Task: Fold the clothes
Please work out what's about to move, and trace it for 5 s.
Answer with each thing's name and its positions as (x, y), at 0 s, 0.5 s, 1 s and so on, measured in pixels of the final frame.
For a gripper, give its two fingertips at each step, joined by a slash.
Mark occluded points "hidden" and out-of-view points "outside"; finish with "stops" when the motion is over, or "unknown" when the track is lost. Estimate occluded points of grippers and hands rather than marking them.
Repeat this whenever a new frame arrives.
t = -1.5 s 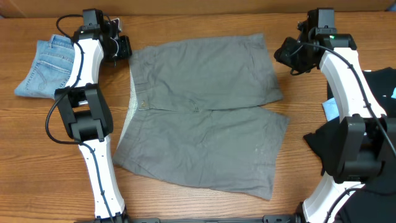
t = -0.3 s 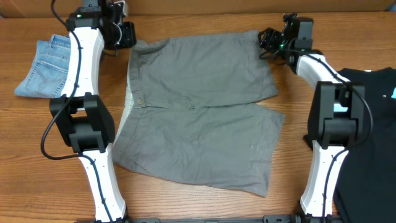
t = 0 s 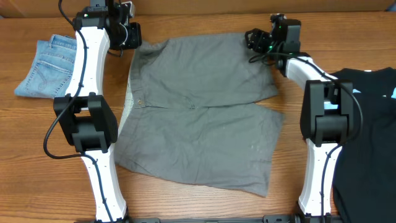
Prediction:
grey shorts: (201, 113) (201, 113) (201, 113) (201, 113) (202, 113) (203, 112) (205, 112) (207, 120) (206, 131) (206, 137) (205, 139)
robot's left gripper: (140, 41)/(140, 41) (140, 43)/(140, 43) (140, 43)/(140, 43) (139, 43)/(139, 43) (139, 44)/(139, 44) (132, 38)/(132, 38) (121, 44)/(121, 44) (121, 69)/(121, 69) (114, 89)/(114, 89) (116, 116)/(116, 116) (117, 130)/(119, 129)
robot's right gripper: (246, 34)/(261, 39) (246, 35)/(259, 39) (249, 33)/(260, 36) (248, 34)/(255, 35) (260, 39)/(260, 39) (273, 28)/(273, 28) (291, 25)/(292, 25) (291, 67)/(292, 67) (294, 104)/(294, 104) (280, 152)/(281, 152) (273, 174)/(273, 174)

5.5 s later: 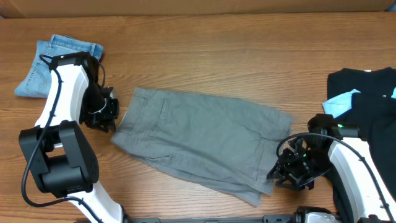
grey shorts: (205, 141) (205, 141) (205, 141) (205, 141) (205, 141) (205, 141) (205, 141) (205, 141) (205, 141) (202, 141) (212, 124)
robot's left gripper: (109, 131)/(115, 130) (112, 130)/(125, 127) (122, 139)/(122, 139) (114, 137)/(115, 137) (109, 127)/(116, 125) (110, 134)/(122, 131) (121, 140)/(123, 139) (122, 136)/(122, 136) (118, 135)/(128, 132) (114, 108)/(128, 104) (113, 104)/(128, 99)
robot's right gripper: (267, 178)/(275, 184) (263, 165)/(271, 171) (262, 164)/(270, 170) (266, 161)/(277, 171) (269, 164)/(281, 175) (267, 182)/(278, 193) (265, 177)/(277, 189) (264, 186)/(265, 187) (253, 153)/(255, 154) (259, 131)/(259, 131) (263, 87)/(263, 87)

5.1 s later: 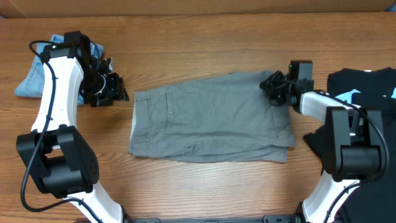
robot's left gripper: (114, 103)/(128, 99) (117, 112)/(124, 110) (105, 105)/(119, 103) (114, 118)/(130, 114) (122, 124)/(137, 120) (130, 139)/(144, 135) (131, 153)/(143, 149) (139, 155)/(147, 152) (142, 153)/(142, 152) (134, 148)/(134, 147) (127, 141)/(128, 141)
robot's right gripper: (264, 82)/(264, 82) (286, 78)/(288, 79) (284, 143)/(286, 145) (274, 156)/(274, 156) (275, 153)/(275, 153) stops

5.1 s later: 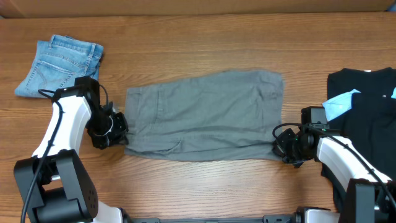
grey shorts: (207, 118) (205, 120) (205, 121) (204, 122) (205, 123) (205, 124) (205, 125) (204, 125) (203, 128) stops
robot's left gripper: (126, 143)/(126, 142) (115, 149)/(130, 141) (113, 122)/(119, 119) (141, 123)/(141, 123) (139, 147)/(139, 147) (135, 127)/(138, 126) (173, 101)/(173, 101) (170, 114)/(170, 114) (167, 114)/(172, 114) (163, 103)/(170, 102) (175, 139)/(178, 139)
robot's right gripper: (273, 152)/(273, 152) (270, 148)/(274, 153) (287, 135)/(293, 142) (277, 127)/(279, 128) (269, 159)/(269, 159) (278, 124)/(282, 127) (231, 87)/(234, 87) (223, 99)/(224, 100) (276, 96)/(277, 97) (271, 103)/(274, 105) (279, 113)/(280, 114)

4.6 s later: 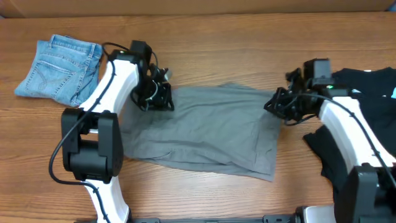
grey shorts: (203, 129) (203, 129) (204, 129) (204, 130) (204, 131) (203, 133) (201, 134) (200, 135) stops
robot's left gripper: (168, 109)/(173, 109) (175, 139)/(178, 139) (176, 116)/(181, 116) (179, 134)/(183, 134) (174, 153)/(177, 153) (158, 139)/(162, 138) (168, 151)/(172, 151) (157, 154)/(162, 152) (132, 117)/(145, 113) (117, 135)/(137, 124) (127, 130)/(142, 124)
robot's right gripper: (264, 108)/(267, 109) (292, 110)/(294, 112) (269, 112)/(271, 113) (231, 156)/(236, 156) (246, 171)/(248, 171) (260, 164)/(264, 165) (242, 153)/(247, 154) (252, 167)/(257, 170) (251, 144)/(263, 148) (235, 147)/(246, 148) (234, 151)/(244, 152)

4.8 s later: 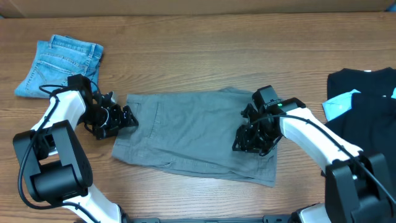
grey shorts: (199, 135) (198, 137) (198, 139) (198, 137) (197, 136) (199, 135) (203, 137) (207, 138) stops
robot's left gripper: (119, 133)/(138, 124) (144, 130)/(148, 128) (128, 131)/(129, 130) (117, 96)/(118, 96) (173, 102)/(174, 102) (198, 108)/(198, 108) (211, 121)/(211, 121) (218, 121)/(218, 121) (225, 124)/(232, 125) (206, 121)/(237, 128) (188, 100)/(196, 101)
robot's right gripper: (233, 150)/(244, 151) (234, 150)/(243, 151) (235, 151)/(242, 152) (233, 132)/(240, 133) (251, 125)/(260, 129) (255, 123)/(264, 128) (255, 119)/(260, 122) (254, 121)/(257, 123) (254, 121)/(258, 123) (258, 121)/(269, 129) (241, 128)/(249, 129)

